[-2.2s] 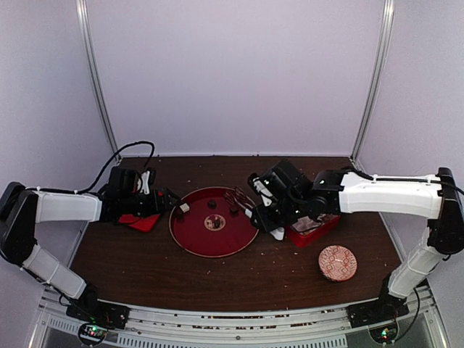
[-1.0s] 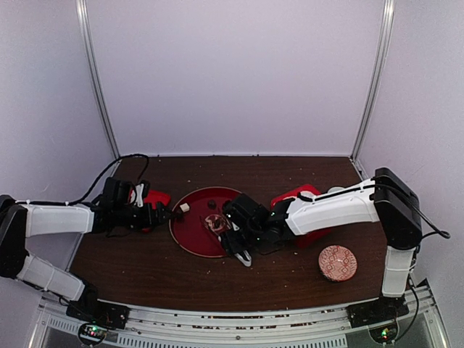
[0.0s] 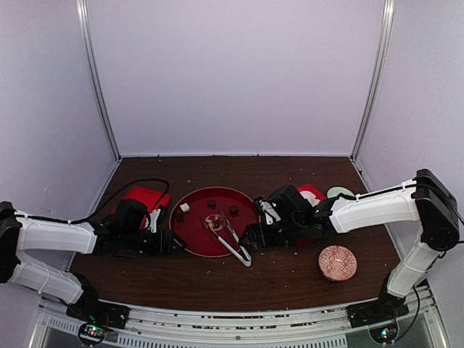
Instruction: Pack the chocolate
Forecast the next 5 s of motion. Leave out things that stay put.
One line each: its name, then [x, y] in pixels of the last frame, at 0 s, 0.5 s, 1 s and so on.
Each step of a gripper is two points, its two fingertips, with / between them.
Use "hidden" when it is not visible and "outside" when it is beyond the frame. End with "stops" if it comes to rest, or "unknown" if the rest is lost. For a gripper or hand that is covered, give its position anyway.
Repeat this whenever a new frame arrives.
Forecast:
white-handled metal tongs: [226, 238] [224, 230] [220, 216] [213, 200] [210, 193] stops
round dark red tray with chocolates: [215, 222] [213, 215] [211, 202] [208, 187] [207, 181] stops
red square chocolate box: [305, 217] [305, 217] [305, 217] [305, 217] [305, 217] [305, 217] [305, 217] [303, 218] [276, 237] [252, 258] [250, 259]
robot's left gripper: [172, 247]/[186, 245] [182, 249]/[192, 247] [189, 236]/[197, 233] [185, 213]/[192, 209] [182, 204]/[192, 199] [170, 201]/[188, 194] [165, 201]/[184, 194] [160, 201]/[179, 194] [156, 204]/[176, 198] [149, 211]/[170, 206] [141, 205]/[160, 201]
robot's right gripper: [240, 242]/[262, 240] [235, 240]/[254, 242] [226, 224]/[244, 228] [219, 203]/[235, 208] [224, 201]/[241, 206] [281, 176]/[302, 179] [301, 188]/[323, 185] [298, 197]/[318, 194] [263, 212]/[282, 211] [232, 222]/[250, 219] [277, 249]/[297, 249]

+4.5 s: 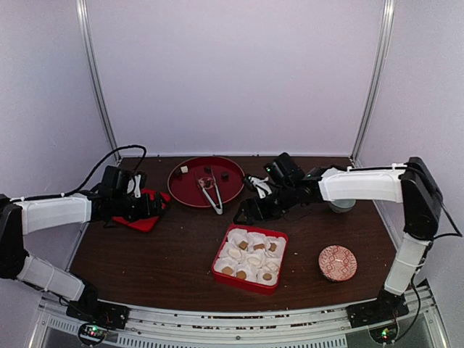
red square chocolate box: [250, 259] [250, 259] [244, 257] [237, 256] [232, 256] stops
red square lid: [141, 210] [141, 210] [141, 210] [138, 211] [134, 213] [143, 205] [154, 196] [193, 230] [224, 267] [222, 273] [227, 245]
robot's left gripper: [148, 212]/[169, 206] [141, 205]/[160, 202] [149, 214]/[163, 214] [155, 213]/[161, 214] [157, 217]/[158, 217] [148, 200]/[149, 200] [152, 191]/[152, 191] [184, 243]/[184, 243] [204, 281]/[204, 281] [201, 288]/[201, 288] [204, 270]/[198, 280]
robot's right gripper: [235, 221]/[253, 217] [278, 252]/[299, 252] [261, 251]/[281, 253] [243, 249]/[262, 250] [256, 224]/[276, 223] [272, 199]/[294, 195] [281, 182]/[299, 171] [274, 218]/[284, 180] [276, 286]/[269, 239] [269, 281]/[265, 257] [267, 279]/[266, 274]

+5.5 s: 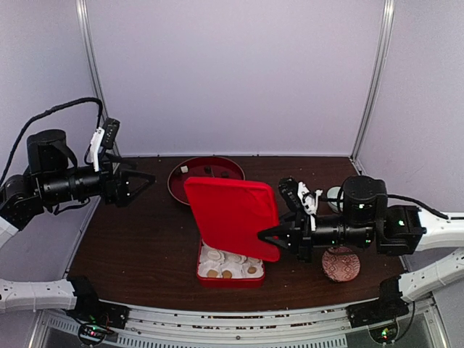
red square lid: [232, 218] [231, 213] [210, 237] [218, 240] [229, 244] [229, 244] [227, 244] [230, 243] [232, 246] stops
robot's left gripper: [139, 166]/[156, 179] [140, 201]/[159, 201] [154, 232]/[169, 232] [175, 251]/[189, 253] [184, 248]/[197, 250] [187, 243]/[201, 246] [185, 244]/[200, 247] [191, 246]/[204, 248] [201, 246]/[209, 248] [203, 246]/[211, 247] [205, 245]/[212, 247]
robot's right gripper: [258, 234]/[259, 231] [246, 218]/[247, 218] [224, 238]/[225, 240] [236, 243]/[237, 245] [246, 243]/[247, 245] [246, 242]/[246, 244] [244, 238]/[245, 240] [248, 236]/[249, 239] [263, 230]/[269, 237] [268, 241]/[280, 246] [265, 240]/[273, 244]

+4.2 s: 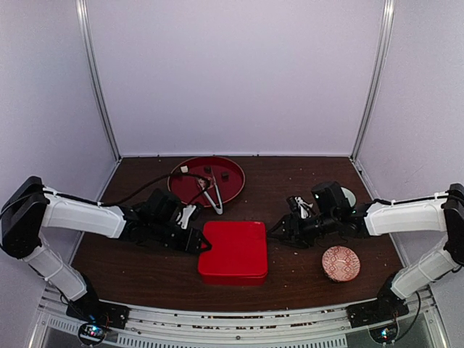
red square chocolate box: [233, 254] [234, 254] [236, 254] [236, 254] [237, 254] [232, 252] [228, 252] [221, 254] [218, 256] stops
red square lid: [233, 249] [234, 249] [236, 249] [236, 248] [237, 248] [232, 246] [228, 245] [221, 247] [218, 250] stops
robot's left gripper: [202, 246]/[210, 247] [204, 245]/[212, 247] [205, 245]/[213, 246] [205, 243]/[213, 245] [206, 239]/[215, 241] [192, 232]/[206, 239] [188, 260]/[197, 268] [205, 229]/[215, 236] [233, 226]/[238, 230] [249, 243]/[252, 247] [223, 213]/[227, 216]
robot's right gripper: [268, 235]/[279, 241] [265, 242]/[276, 247] [265, 238]/[271, 240] [263, 232]/[274, 235] [260, 224]/[269, 226] [258, 222]/[262, 223] [258, 223]/[260, 224] [258, 239]/[259, 240] [257, 243]/[258, 244] stops

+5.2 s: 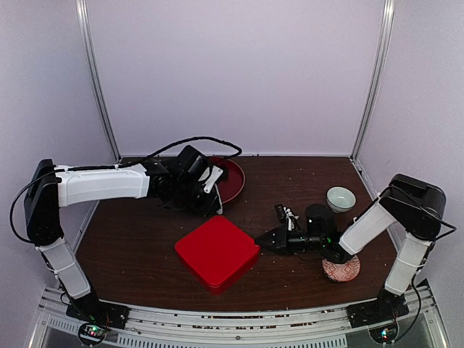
red square chocolate box: [218, 255] [218, 255] [219, 254] [221, 253] [221, 253] [221, 253] [221, 253] [219, 255] [217, 257] [212, 261] [211, 264]
red square lid: [217, 249] [217, 249] [219, 248] [221, 247] [221, 247] [221, 247] [221, 247] [219, 249] [217, 251] [212, 256] [210, 259]
robot's left gripper: [214, 206]/[219, 208] [218, 214]/[222, 216] [238, 217]/[244, 224] [254, 244]/[258, 250] [230, 235]/[236, 243] [215, 265]/[219, 272] [205, 261]/[210, 268] [178, 229]/[186, 233] [185, 232]/[191, 235] [165, 229]/[184, 235] [182, 242]/[198, 246]
robot's right gripper: [256, 244]/[257, 245] [255, 244]/[257, 245] [267, 244]/[273, 247] [278, 238]/[283, 241] [270, 232]/[275, 235] [263, 239]/[269, 241] [262, 238]/[267, 241] [257, 239]/[263, 241] [251, 250]/[255, 252] [243, 272]/[248, 274] [245, 264]/[251, 266]

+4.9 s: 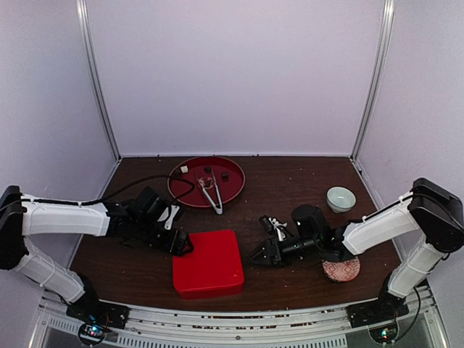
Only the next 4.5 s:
red square chocolate box: [208, 265] [221, 258] [223, 255] [226, 254] [223, 260] stops
red square lid: [207, 260] [221, 252] [223, 250] [226, 248] [223, 255] stops
robot's left gripper: [174, 244]/[192, 249] [218, 218]/[231, 221] [177, 219]/[192, 223] [175, 250]/[188, 253] [190, 238]/[202, 240] [188, 235]/[201, 237] [183, 234]/[196, 237] [192, 232]/[205, 234] [174, 197]/[196, 200] [123, 193]/[150, 192]
robot's right gripper: [246, 260]/[252, 262] [238, 277]/[245, 280] [245, 266]/[251, 265] [259, 243]/[269, 243] [247, 261]/[255, 262] [254, 260]/[262, 258] [250, 278]/[257, 273] [252, 262]/[262, 254] [289, 197]/[309, 192] [325, 195]/[350, 196]

